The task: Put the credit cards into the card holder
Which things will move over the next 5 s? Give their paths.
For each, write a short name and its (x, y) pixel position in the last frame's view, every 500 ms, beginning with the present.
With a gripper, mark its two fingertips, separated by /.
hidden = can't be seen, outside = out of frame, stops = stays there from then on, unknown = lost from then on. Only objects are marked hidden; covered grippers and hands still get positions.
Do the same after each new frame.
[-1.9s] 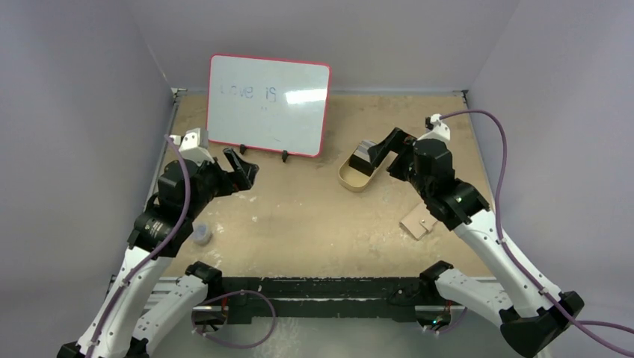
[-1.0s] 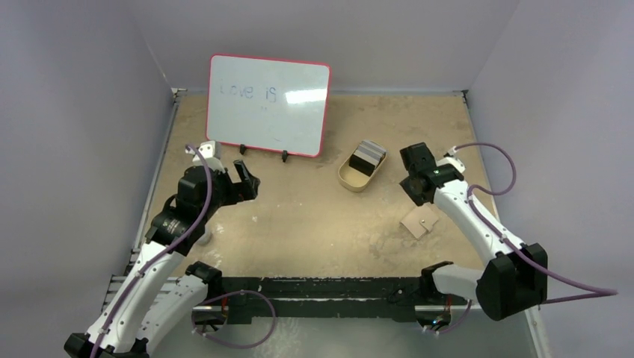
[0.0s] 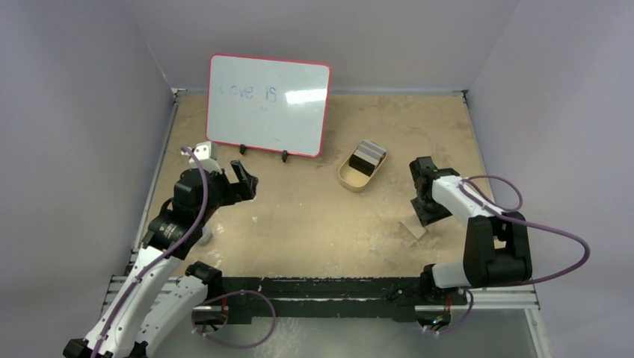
beige card holder with blue sleeves: (419, 222) (419, 222) (416, 219) (400, 208) (362, 203) (321, 199) (303, 197) (300, 199) (310, 207) (314, 220) (308, 227)
robot's left gripper: (226, 183)/(256, 178) (226, 183)/(256, 178) (226, 183)/(255, 178) (226, 183)/(255, 178) (244, 185)/(269, 182) (279, 186)/(295, 181) (284, 189)/(296, 185) (286, 192)/(287, 192) (285, 193)/(289, 192) (273, 202)/(290, 196) (274, 214)/(289, 206)
robot's right gripper: (421, 214)/(425, 224) (423, 215)/(427, 225) (426, 221)/(426, 221) (417, 202)/(417, 202) (371, 197)/(371, 197) (323, 196)/(323, 196) (311, 190)/(311, 190) (313, 195)/(313, 195) (323, 197)/(323, 197) (317, 214)/(317, 214) (311, 216)/(311, 216)

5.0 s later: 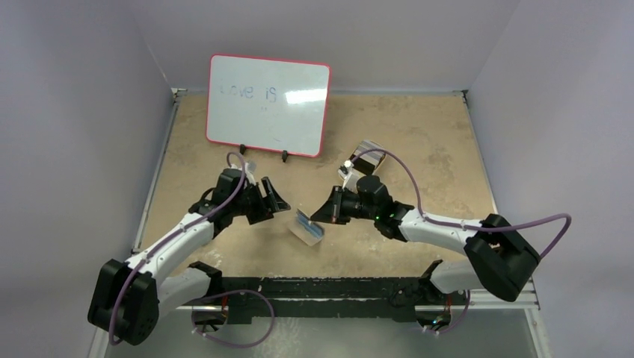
robot's left gripper: (274, 214)/(289, 207) (275, 224)/(288, 215) (280, 228)/(292, 219) (288, 225)/(294, 220) (292, 221)/(293, 221) stops
robot's right gripper: (311, 217)/(311, 217) (319, 217)/(319, 217) (330, 218)/(330, 218) (334, 224)/(334, 224) (332, 217)/(341, 219) (304, 220)/(318, 220) (297, 229)/(310, 228) (300, 227)/(313, 226) (297, 228)/(311, 227) stops

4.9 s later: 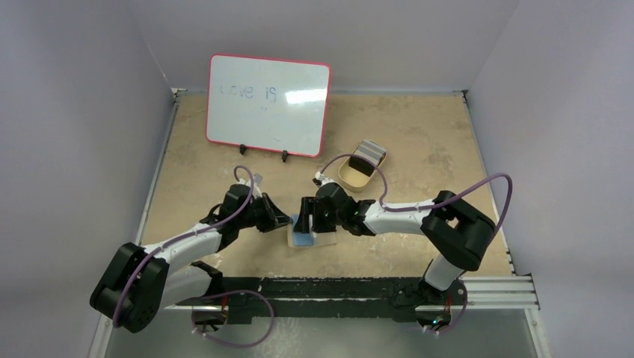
robot's right gripper: (295, 229)/(311, 228) (296, 228)/(311, 228) (303, 226)/(318, 225) (312, 227)/(327, 227) (298, 230)/(313, 229) (294, 228)/(311, 227) (298, 228)/(315, 227) (305, 228)/(323, 227) (313, 226)/(332, 224) (310, 223)/(326, 221) (292, 230)/(304, 228)

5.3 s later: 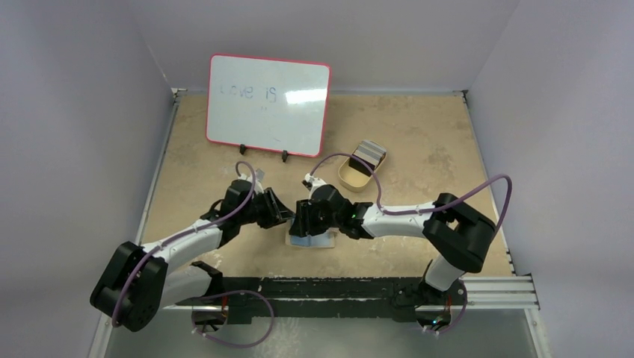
robot's right gripper: (290, 232)/(299, 229) (293, 231)/(302, 229) (317, 183)/(330, 179) (347, 160)/(362, 151) (360, 164)/(374, 153) (365, 156)/(374, 149) (366, 155)/(372, 151) stops

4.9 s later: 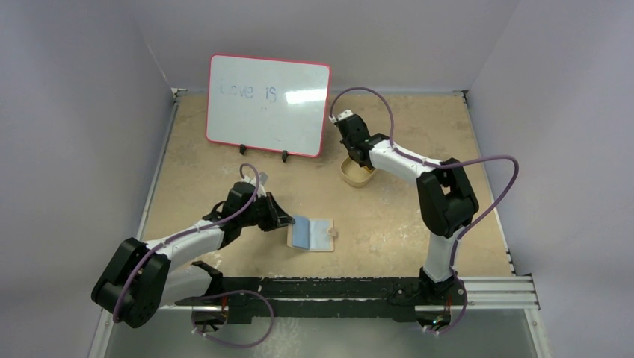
black credit card: (363, 161) (363, 160) (357, 164) (349, 169) (334, 180) (331, 192) (329, 204) (326, 214) (323, 218) (319, 222) (316, 224)
robot's right gripper: (368, 151)/(369, 151) (367, 151)/(368, 151) (365, 151)/(365, 151) (364, 147)/(364, 147) (337, 176)/(337, 176) (325, 204)/(325, 204) (331, 208)/(331, 208) (330, 209)/(330, 209) (327, 214)/(327, 214) (324, 218)/(324, 218) (320, 221)/(320, 221)

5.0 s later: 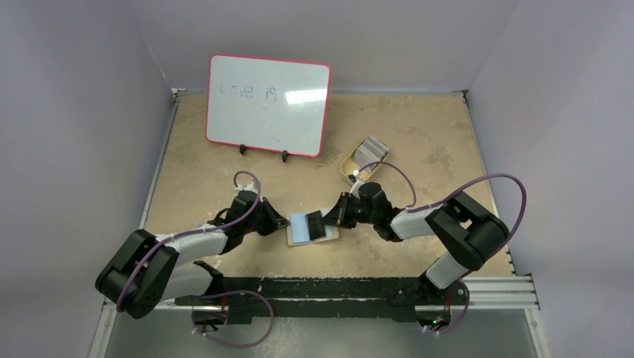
black credit card: (316, 225) (312, 226) (309, 227) (305, 228) stops
robot's right gripper: (320, 221)/(320, 221) (318, 222)/(318, 222) (312, 221)/(315, 222) (309, 218)/(316, 220) (302, 223)/(308, 223) (326, 168)/(337, 166) (360, 156)/(374, 150) (366, 158)/(379, 150) (370, 157)/(378, 152) (371, 154)/(378, 151) (374, 151)/(376, 150)

